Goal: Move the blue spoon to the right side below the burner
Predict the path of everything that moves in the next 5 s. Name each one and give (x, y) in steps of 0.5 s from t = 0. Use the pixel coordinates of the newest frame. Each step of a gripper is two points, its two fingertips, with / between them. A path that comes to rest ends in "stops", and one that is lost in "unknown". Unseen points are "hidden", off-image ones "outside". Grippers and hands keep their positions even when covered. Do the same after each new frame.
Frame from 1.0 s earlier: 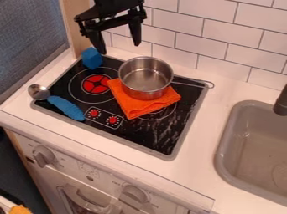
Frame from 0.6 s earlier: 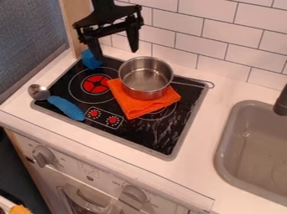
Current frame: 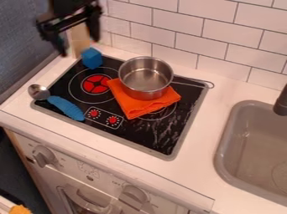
spoon with blue handle: (57, 102) (57, 102) (57, 102) (59, 98) (60, 97) (71, 85) (108, 105) (145, 124) (155, 131) (158, 134) (161, 137)
black robot gripper: (64, 56)/(96, 42) (48, 94)/(78, 77) (48, 112)/(76, 92) (56, 111)/(67, 98) (57, 110)/(66, 98) (68, 97)/(78, 85) (107, 118)/(116, 105) (146, 139)/(154, 126) (153, 142)/(164, 128) (152, 141)/(168, 126) (151, 140)/(171, 124)

